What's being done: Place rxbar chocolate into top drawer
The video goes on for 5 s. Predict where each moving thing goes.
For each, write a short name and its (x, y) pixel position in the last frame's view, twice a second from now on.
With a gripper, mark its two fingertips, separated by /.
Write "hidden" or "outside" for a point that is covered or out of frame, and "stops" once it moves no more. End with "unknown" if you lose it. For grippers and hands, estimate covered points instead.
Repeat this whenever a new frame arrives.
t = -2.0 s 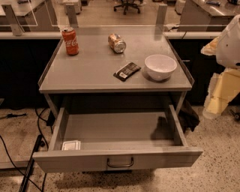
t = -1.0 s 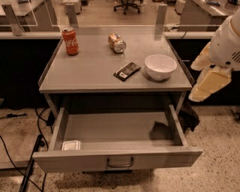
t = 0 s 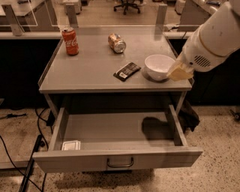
robot gripper: (169, 76)/(173, 68) (167, 73)/(171, 65) (165, 71)/(170, 62) (155, 68)/(160, 58) (144, 65)/(149, 56) (136, 64)/(141, 54) (130, 65)/(136, 54) (130, 67)/(135, 55) (128, 69)/(134, 56) (127, 71)/(133, 56) (125, 72)/(132, 56)

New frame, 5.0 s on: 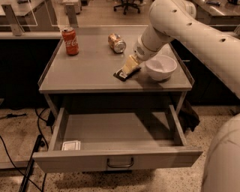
robot gripper: (125, 72)/(132, 56) (121, 75)/(132, 55) (119, 76)/(132, 55) (118, 78)/(132, 56) (117, 80)/(132, 58) (117, 80)/(132, 59) (119, 77)/(128, 65) (121, 75)/(125, 68) (121, 75)/(125, 68) (120, 74)/(124, 66) (122, 77)/(125, 68)

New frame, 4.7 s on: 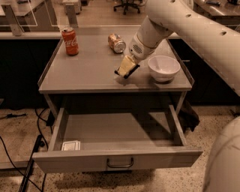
black rxbar chocolate bar: (127, 69) (127, 73) (127, 74) (131, 77) (134, 86) (136, 94) (136, 100) (136, 110) (136, 119) (137, 125) (137, 131)
robot gripper: (121, 74)/(125, 66) (123, 79)/(126, 69) (123, 80)/(126, 69) (128, 85)/(131, 69) (132, 96)/(133, 76) (135, 105)/(134, 83) (135, 111)/(133, 89) (135, 120)/(132, 99) (135, 128)/(132, 107) (136, 134)/(133, 114) (136, 139)/(134, 119)

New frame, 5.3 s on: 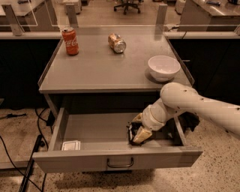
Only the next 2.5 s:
black rxbar chocolate bar: (136, 133) (134, 135) (134, 136) (134, 136) (133, 136) (132, 135)
robot gripper: (136, 141)/(133, 122) (134, 143)/(131, 124) (134, 144)/(130, 125) (133, 144)/(130, 125) (136, 146)/(131, 119) (138, 149)/(132, 113)

